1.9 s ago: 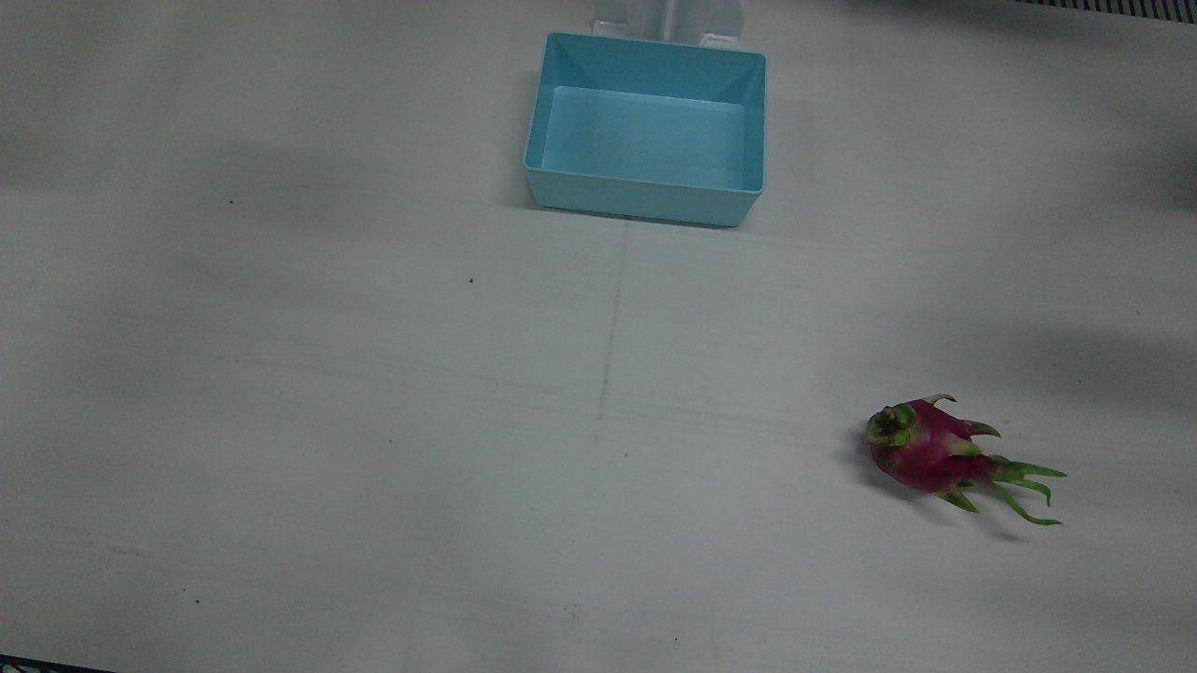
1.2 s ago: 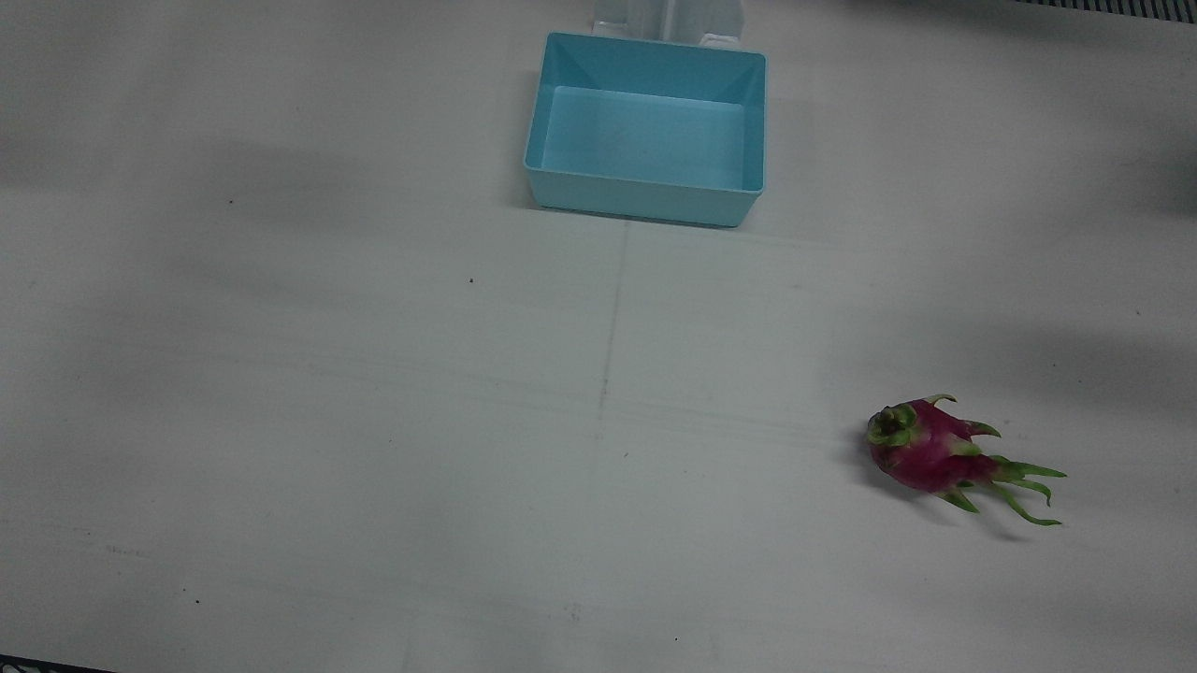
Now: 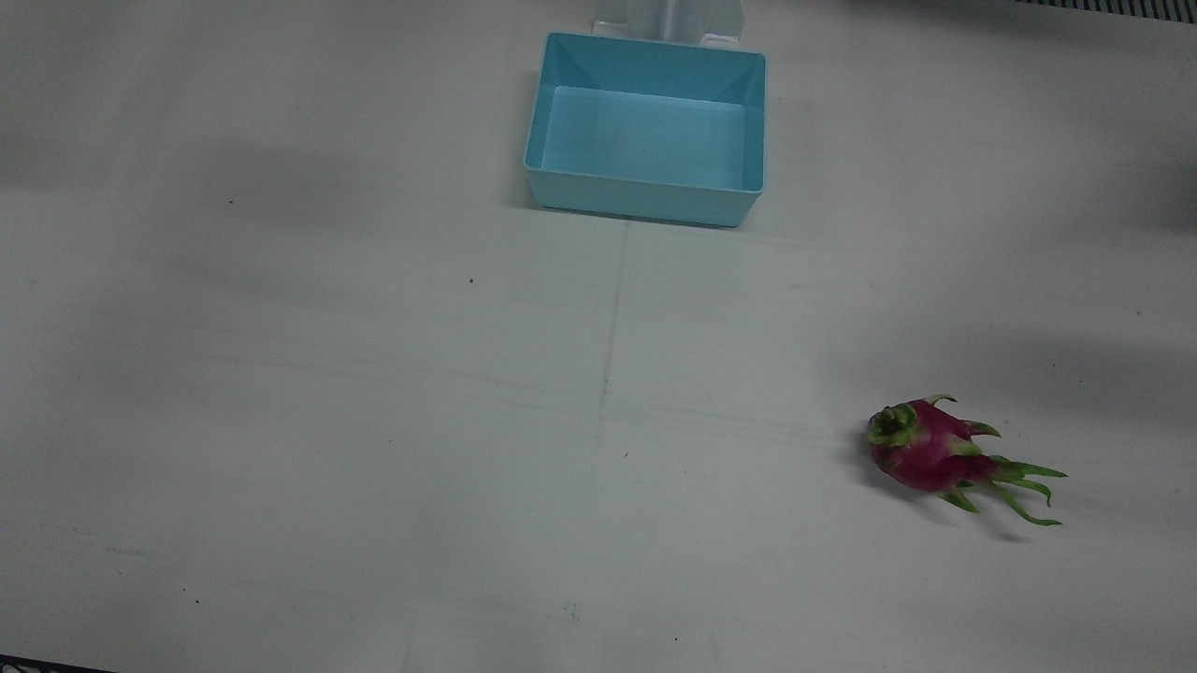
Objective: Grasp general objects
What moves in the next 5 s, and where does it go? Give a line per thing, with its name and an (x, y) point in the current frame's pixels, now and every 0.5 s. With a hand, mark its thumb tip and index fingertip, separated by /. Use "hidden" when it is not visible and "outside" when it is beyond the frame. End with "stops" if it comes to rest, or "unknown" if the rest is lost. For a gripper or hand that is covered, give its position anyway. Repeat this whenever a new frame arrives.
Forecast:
white robot hand: outside outside outside outside outside outside (858, 260)/(885, 452) (863, 276)/(900, 463) (870, 301)/(923, 479) (878, 326)/(945, 496) (879, 347)/(955, 510)

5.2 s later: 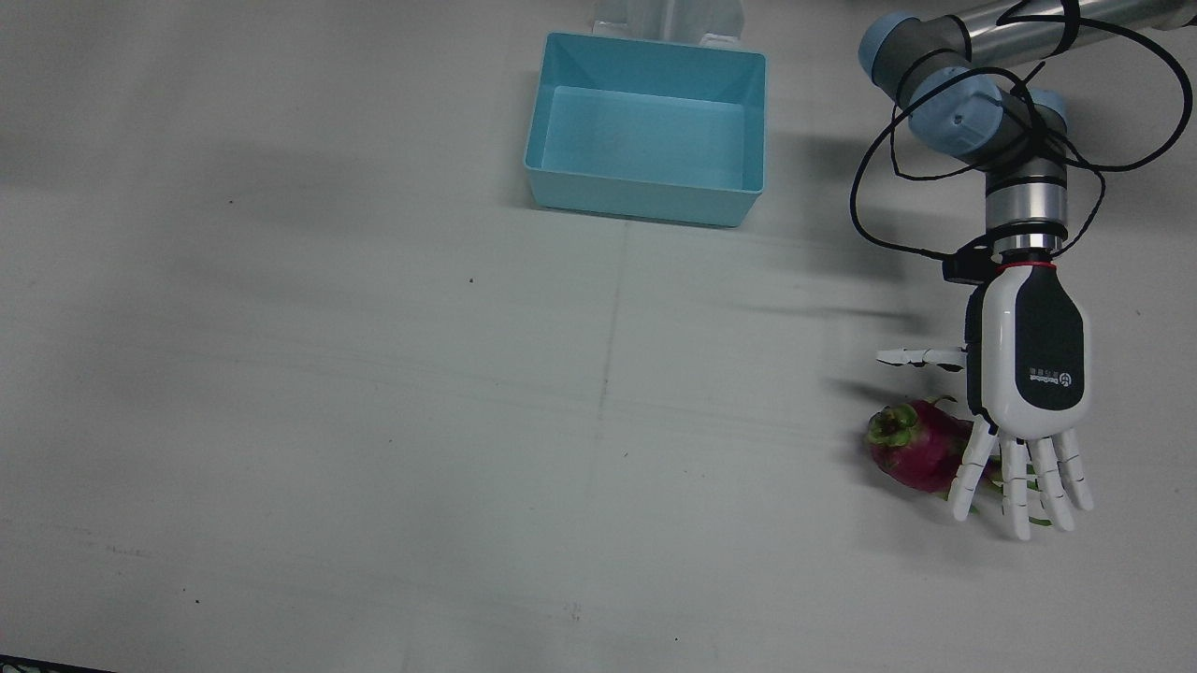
pink dragon fruit: (939, 452) (939, 452) (939, 452) (939, 452) (939, 452) (940, 454) (941, 457) (947, 464) (953, 471) (960, 479) (951, 466)
white robot hand: (879, 355)/(958, 516) (870, 367)/(945, 524) (865, 373)/(940, 529) (863, 374)/(942, 533) (861, 376)/(944, 536) (866, 377)/(951, 540) (872, 379)/(957, 544) (876, 398)/(953, 541) (880, 417)/(949, 538) (885, 436)/(945, 535) (887, 408)/(917, 531)

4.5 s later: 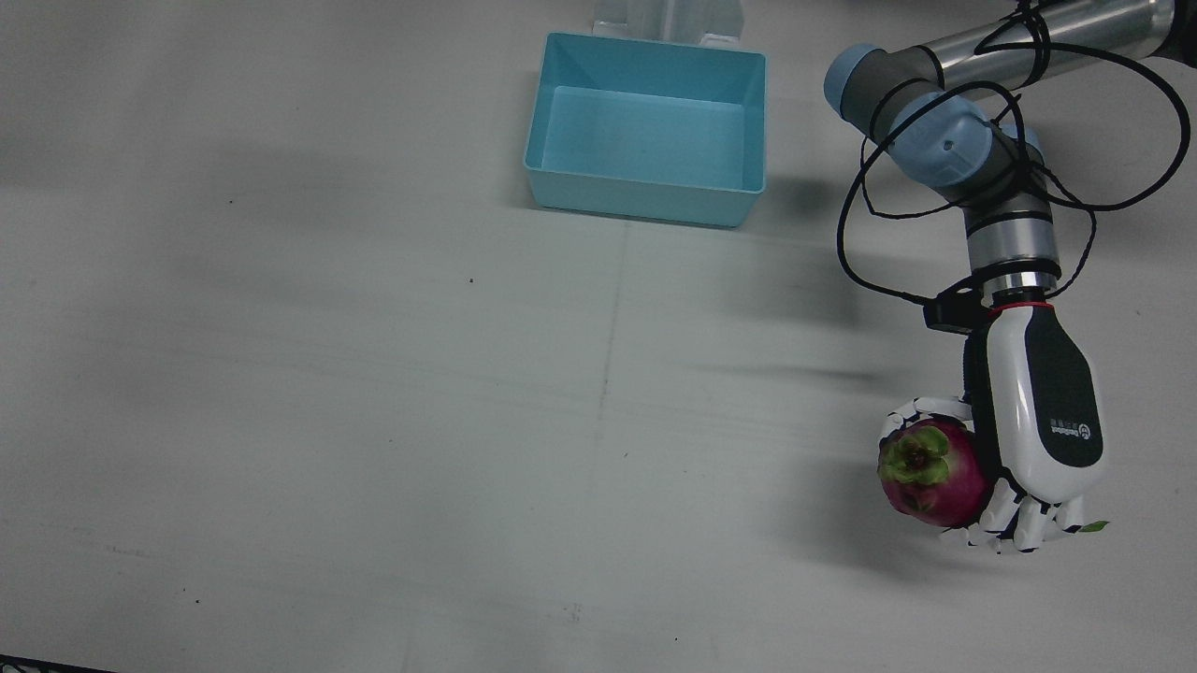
pink dragon fruit: (960, 479) (951, 466) (943, 454) (882, 355) (803, 227) (735, 127) (680, 54) (635, 0) (625, 0) (613, 0) (601, 0)
white robot hand: (885, 436)/(945, 535) (887, 408)/(917, 531) (890, 381)/(890, 528) (852, 272)/(812, 419) (800, 137)/(718, 274) (749, 54)/(648, 157) (697, 23)/(602, 69) (657, 0)/(565, 2) (651, 0)/(558, 0) (641, 0)/(538, 0) (629, 0)/(512, 0)

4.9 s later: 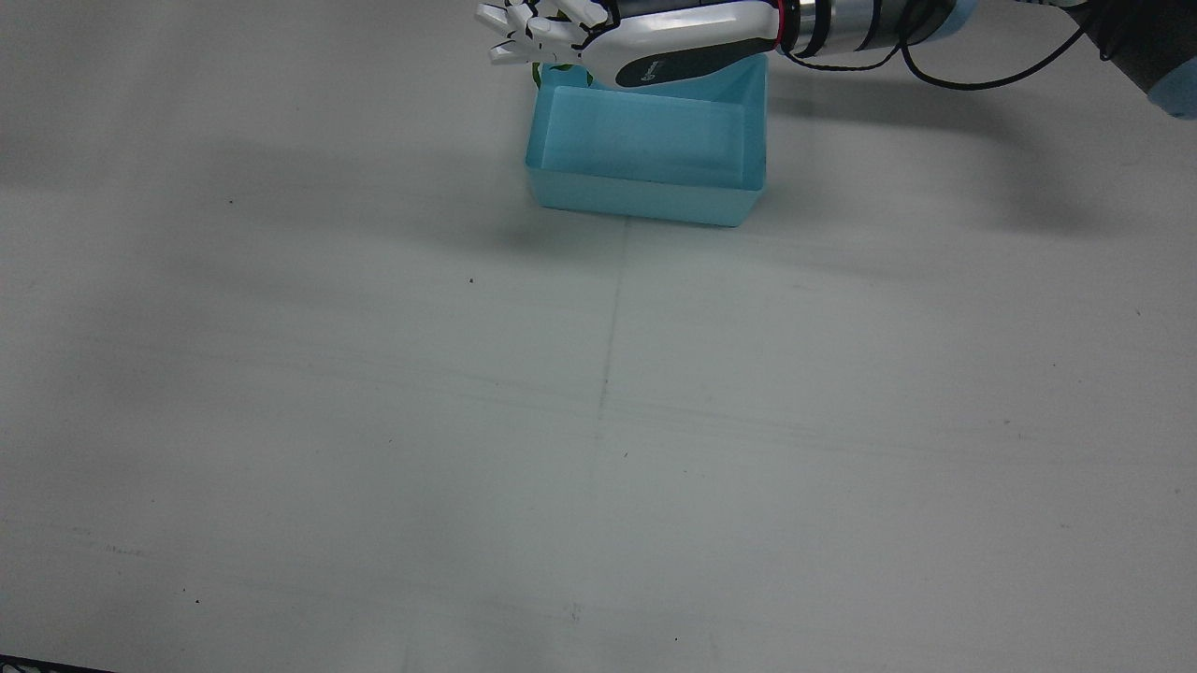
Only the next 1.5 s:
white robot hand: (630, 0)/(514, 0) (622, 0)/(503, 0) (615, 0)/(492, 0) (608, 0)/(483, 0)

